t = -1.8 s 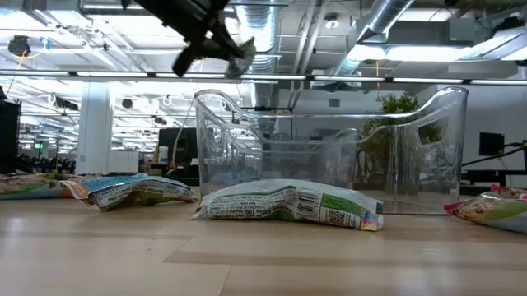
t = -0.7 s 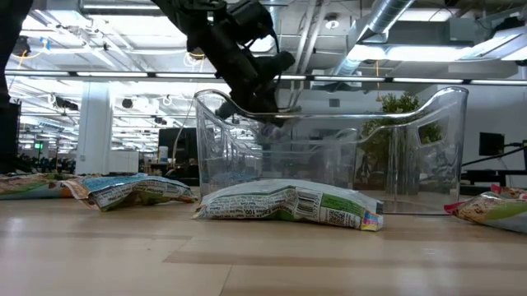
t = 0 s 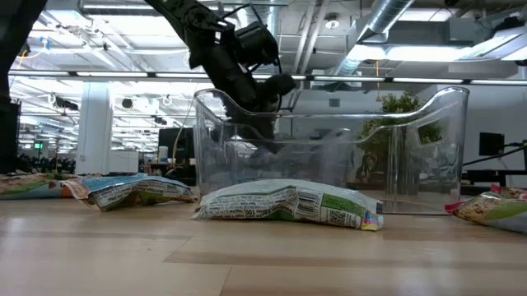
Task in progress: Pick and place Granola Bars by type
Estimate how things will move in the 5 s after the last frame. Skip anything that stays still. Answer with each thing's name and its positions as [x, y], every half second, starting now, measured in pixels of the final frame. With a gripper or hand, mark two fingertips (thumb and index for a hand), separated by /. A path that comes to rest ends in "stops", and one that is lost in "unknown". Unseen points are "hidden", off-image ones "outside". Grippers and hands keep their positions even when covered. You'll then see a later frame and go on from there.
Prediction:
blue granola bar: [257, 153] [256, 154] [257, 174] [258, 182] stops
robot's left gripper: [272, 155]/[273, 154] [273, 157]/[276, 155] [276, 155]/[284, 149] [292, 141]/[299, 133] [278, 106]/[285, 100] [232, 69]/[237, 61] [134, 74]/[136, 67] [76, 83]/[77, 81] [52, 140]/[52, 141] [47, 156]/[49, 158] [47, 181]/[45, 186]

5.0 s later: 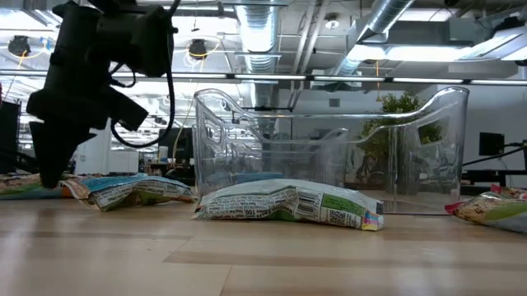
blue and orange granola bar: [40, 187] [40, 187] [40, 187] [42, 185] [52, 188] [54, 189] [54, 189] [54, 189] [54, 189] [79, 164] [111, 133]
robot's left gripper: [47, 181]/[45, 186] [53, 196]/[50, 202] [54, 198]/[51, 204] [56, 203]/[56, 203] [102, 169]/[102, 167] [121, 143]/[122, 140] [103, 151]/[103, 148] [79, 179]/[75, 176] [81, 204]/[74, 207] [80, 204]/[78, 205] [119, 164]/[119, 164]

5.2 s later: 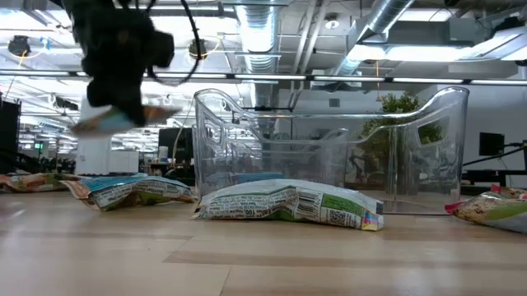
blue and orange granola bar: [124, 120] [175, 39] [218, 25] [263, 36] [270, 60] [256, 81] [253, 105] [248, 111] [241, 116] [246, 123] [252, 139]
robot's left gripper: [141, 128]/[141, 128] [199, 40]/[199, 38] [244, 26]/[245, 23] [291, 40]/[292, 37] [291, 60]/[292, 57] [269, 84]/[270, 82] [270, 112]/[272, 110] [273, 118]/[275, 116] [263, 125]/[266, 123] [259, 133]/[262, 132] [263, 136]/[266, 135]

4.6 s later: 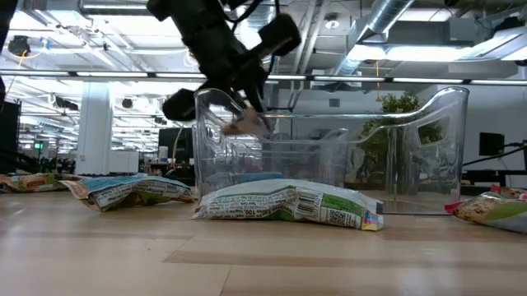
blue and orange granola bar: [247, 125] [253, 143] [263, 161] [281, 178] stops
robot's left gripper: [264, 135]/[266, 133] [263, 136]/[266, 135] [257, 140]/[273, 131] [277, 128]/[294, 115] [295, 83]/[309, 68] [212, 69]/[226, 62] [131, 61]/[142, 61] [79, 86]/[90, 88] [58, 132]/[70, 134] [52, 153]/[62, 156] [54, 154]/[62, 158]

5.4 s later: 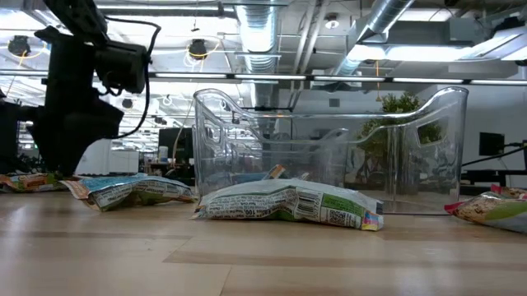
blue and orange granola bar: [44, 183] [44, 183] [51, 183] [69, 179] [109, 167] [153, 138] [178, 99] [205, 59] [217, 56] [250, 51] [267, 70]
human hand: outside outside outside outside outside outside outside outside [133, 158]/[130, 166] [244, 141]/[245, 147] outside
robot's left gripper: [50, 170]/[63, 175] [45, 180]/[58, 186] [47, 190]/[55, 193] [59, 192]/[61, 192] [112, 180]/[114, 179] [165, 146]/[167, 144] [195, 106]/[197, 103] [220, 55]/[221, 51] [226, 60]/[227, 56] [250, 50]/[252, 46] [292, 67]/[295, 63]

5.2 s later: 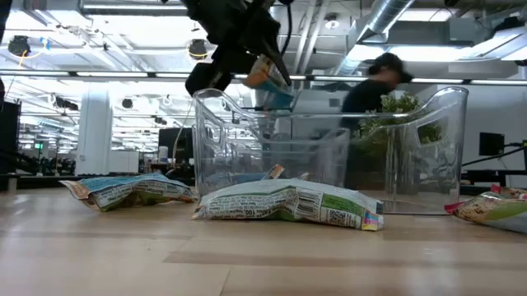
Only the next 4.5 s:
blue granola bar: [258, 182] [258, 182] [253, 182] [249, 182] [249, 182] [249, 181] [247, 181] hidden [247, 185] [247, 185]
blue and orange granola bar: [281, 178] [281, 178] [276, 173] [273, 170] [273, 170] [272, 170] [270, 173] [267, 180] stops
blue and orange granola bar: [269, 84] [258, 127] [248, 151] [244, 154] [244, 153] [238, 159] [229, 173] [226, 180] stops
large clear plastic bin: [331, 154] [332, 154] [338, 128] [341, 111] [341, 110] [339, 106] [333, 121] [325, 150] stops
green and white granola bar: [289, 204] [289, 204] [288, 204] [287, 205] [287, 205] [287, 205] [287, 202] [274, 203] [249, 215] [249, 215]
robot's left gripper: [286, 90]/[289, 86] [271, 150]/[275, 148] [260, 172]/[264, 171] [263, 168]/[267, 166] [263, 168]/[267, 166] [260, 169]/[271, 164] [266, 168]/[283, 161] [267, 153]/[283, 146] [272, 143]/[288, 135] [287, 87]/[301, 76]

